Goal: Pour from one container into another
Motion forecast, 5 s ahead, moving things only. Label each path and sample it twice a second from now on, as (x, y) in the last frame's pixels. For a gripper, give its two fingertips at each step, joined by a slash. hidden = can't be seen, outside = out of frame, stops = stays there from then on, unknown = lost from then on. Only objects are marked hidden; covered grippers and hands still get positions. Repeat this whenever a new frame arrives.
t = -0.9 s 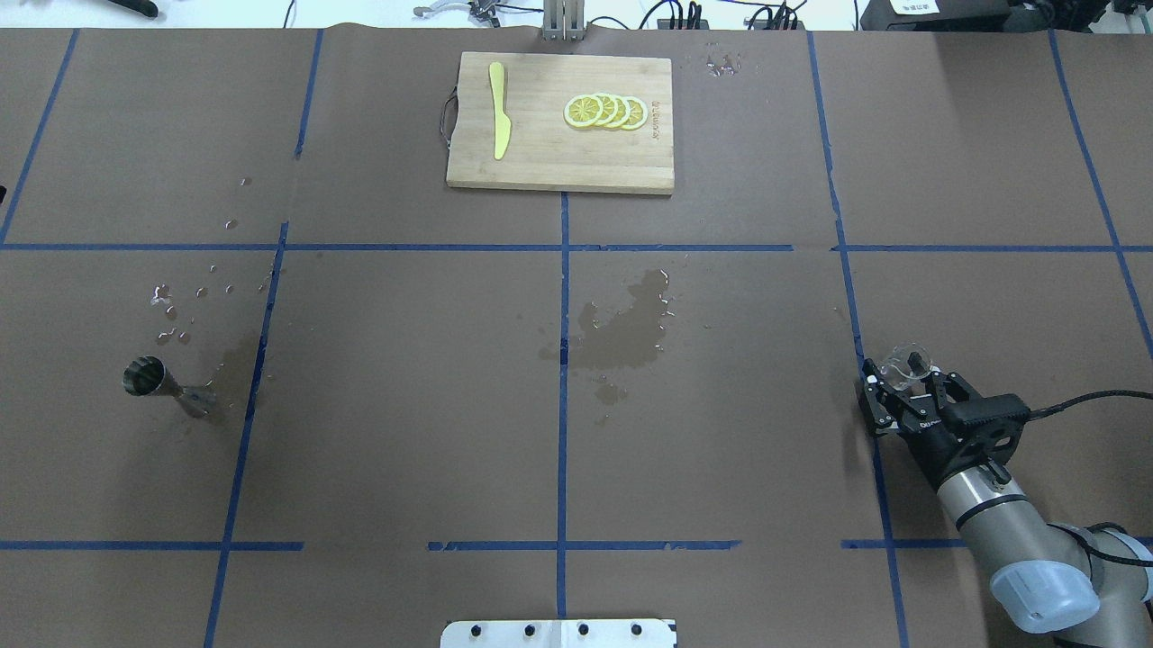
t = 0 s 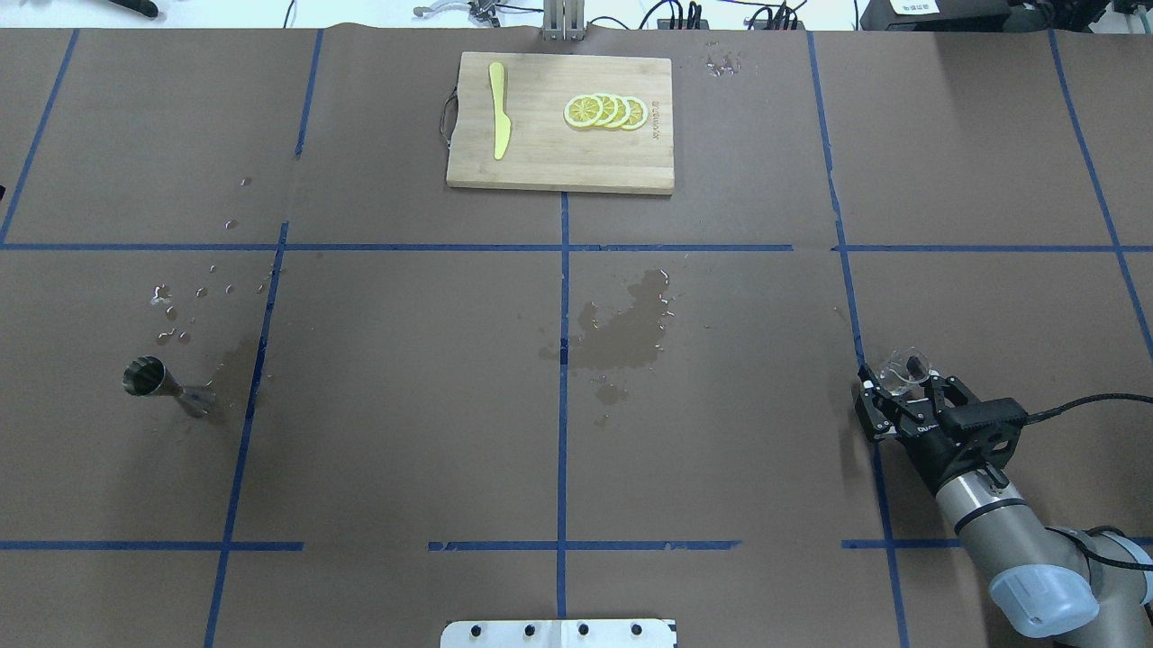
robot's left gripper: outside/(1, 198) outside/(1, 198) outside outside outside outside outside outside outside outside outside
robot's right gripper: (860, 364)/(906, 357) (856, 368)/(912, 359) (848, 371)/(911, 361) (844, 369)/(907, 359) (856, 380)/(919, 367) (878, 402)/(939, 384) (902, 437)/(960, 415) (967, 427)/(1023, 409) (1055, 354)/(1116, 339) outside outside

